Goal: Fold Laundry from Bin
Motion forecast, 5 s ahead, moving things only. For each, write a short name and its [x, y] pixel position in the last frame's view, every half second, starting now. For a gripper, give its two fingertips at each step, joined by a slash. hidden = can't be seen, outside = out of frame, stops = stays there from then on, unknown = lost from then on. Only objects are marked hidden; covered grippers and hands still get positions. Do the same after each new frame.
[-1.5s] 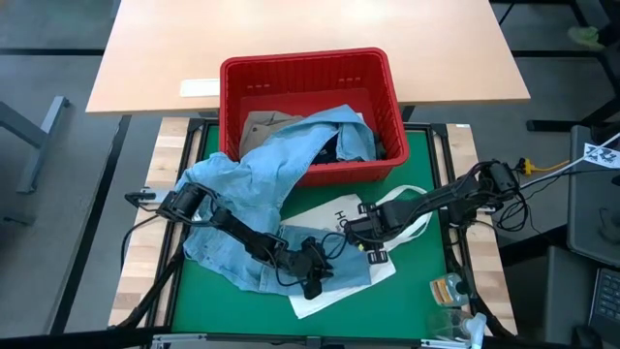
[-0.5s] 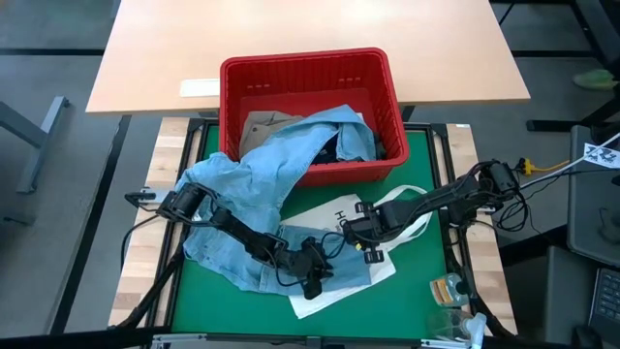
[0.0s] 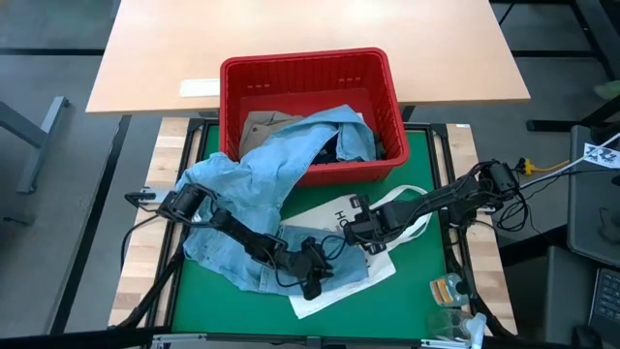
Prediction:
robot's left gripper: [329, 272]/[329, 278] [331, 271]/[331, 277] [335, 267]/[335, 274] [305, 239]/[306, 245] [297, 237]/[298, 243] [284, 235]/[286, 241] [281, 236]/[283, 242] [294, 236]/[297, 242] [293, 230]/[295, 236] [288, 230]/[291, 236] [289, 238]/[291, 244]
robot's right gripper: [358, 222]/[358, 221] [358, 223]/[356, 217] [361, 217]/[359, 205] [358, 266]/[355, 253] [362, 275]/[360, 263] [376, 285]/[374, 273] [374, 285]/[373, 273] [371, 255]/[372, 243] [371, 246]/[372, 234] [374, 246]/[375, 234] [385, 241]/[386, 228]

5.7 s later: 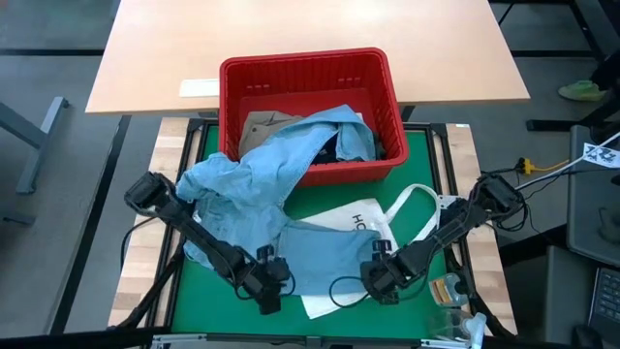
white printed tote bag: [356, 254] [378, 260] [381, 257] [381, 257] [379, 258] [379, 258] [379, 258] [379, 258] [377, 260] stops
robot's left gripper: [285, 279]/[285, 285] [283, 280]/[284, 287] [248, 277]/[249, 284] [240, 300]/[241, 307] [246, 312]/[247, 319] [257, 309]/[258, 316] [263, 303]/[264, 310] [265, 301]/[266, 307] [266, 300]/[267, 307] [269, 296]/[271, 303] [261, 275]/[262, 279]
robot's right gripper: [380, 284]/[379, 271] [405, 290]/[403, 277] [407, 287]/[405, 274] [406, 287]/[404, 274] [404, 280]/[402, 266] [420, 282]/[419, 268] [416, 264]/[417, 251] [404, 274]/[409, 265] [404, 271]/[410, 263] [399, 271]/[402, 268] [401, 269]/[401, 268]

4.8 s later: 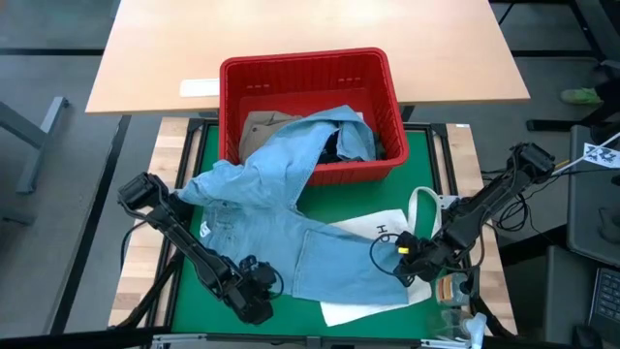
light blue jeans: [286, 218] [288, 215] [288, 217] [288, 225] [291, 227] [291, 225] [291, 223] [287, 222] [276, 219] [273, 217] [271, 215]
robot's left gripper: [272, 287]/[273, 292] [239, 264]/[241, 267] [239, 284]/[241, 287] [250, 314]/[251, 316] [254, 311]/[255, 314] [245, 298]/[246, 301] [251, 302]/[252, 305] [260, 294]/[261, 297] [248, 295]/[248, 299] [222, 294]/[223, 297] [212, 301]/[213, 304]
robot's right gripper: [397, 273]/[398, 272] [403, 258]/[403, 258] [399, 254]/[400, 254] [406, 255]/[406, 255] [405, 261]/[405, 260] [414, 252]/[414, 252] [412, 256]/[413, 256] [371, 262]/[372, 261] [300, 263]/[300, 262] [248, 269]/[248, 268] [235, 275]/[235, 274]

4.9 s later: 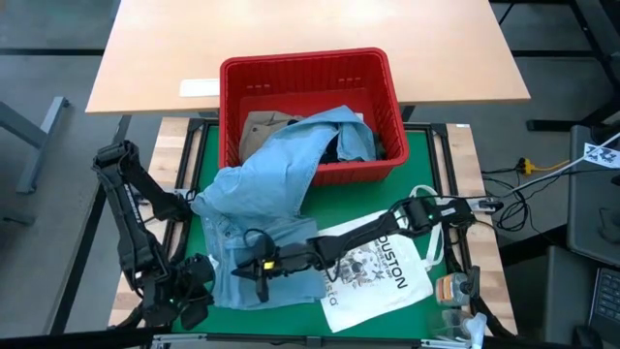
robot's left gripper: [213, 300]/[214, 303] [213, 301]/[214, 304] [212, 300]/[214, 305] [222, 297]/[224, 303] [219, 302]/[222, 308] [219, 312]/[220, 315] [234, 289]/[236, 291] [225, 299]/[227, 301] [233, 272]/[234, 274] [230, 239]/[233, 246] [232, 232]/[235, 241]
robot's right gripper: [234, 275]/[234, 274] [235, 272]/[236, 271] [234, 277]/[236, 266] [253, 287]/[252, 275] [291, 274]/[290, 263] [293, 275]/[292, 265] [303, 276]/[302, 265] [306, 277]/[306, 266] [290, 281]/[289, 271] stops

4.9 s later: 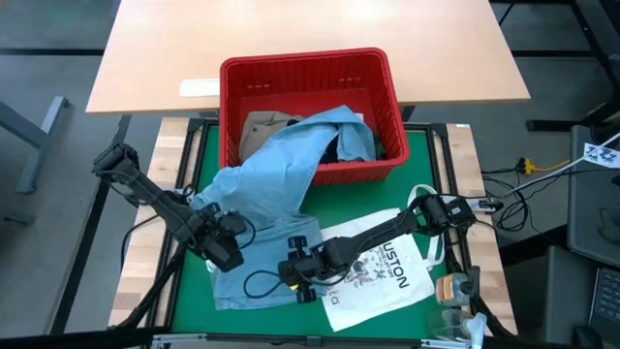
robot's left gripper: [232, 232]/[235, 241] [227, 231]/[229, 240] [224, 226]/[227, 231] [219, 222]/[223, 226] [221, 227]/[224, 232] [220, 231]/[223, 235] [216, 223]/[219, 227] [226, 245]/[229, 250] [232, 280]/[234, 285] [237, 305]/[239, 309] [227, 315]/[229, 320]
robot's right gripper: [290, 279]/[289, 269] [291, 279]/[289, 268] [294, 281]/[293, 271] [295, 282]/[293, 272] [295, 282]/[293, 272] [295, 282]/[293, 272] [294, 280]/[293, 270] [293, 277]/[291, 267] [301, 242]/[302, 232] [311, 251]/[311, 241] [308, 261]/[307, 251]

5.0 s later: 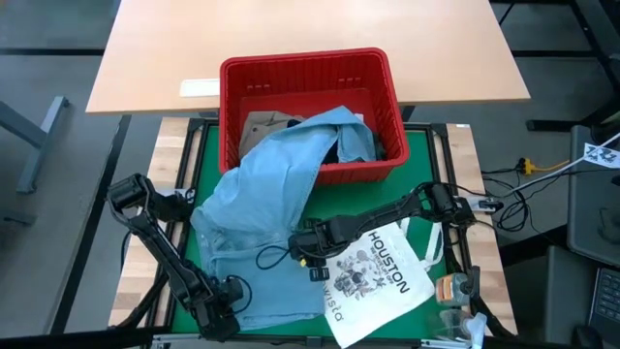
robot's left gripper: [227, 315]/[229, 320] [229, 328]/[231, 333] [229, 333]/[231, 339] [263, 293]/[265, 298] [266, 271]/[269, 275] [263, 256]/[266, 259] [267, 246]/[271, 250] [263, 243]/[267, 246] [230, 253]/[233, 257] [211, 249]/[215, 252] [205, 254]/[209, 257]
robot's right gripper: [308, 261]/[307, 251] [300, 254]/[298, 243] [298, 243]/[297, 233] [299, 255]/[297, 244] [312, 255]/[311, 245] [311, 258]/[310, 248] [304, 250]/[304, 240] [306, 242]/[306, 232] stops

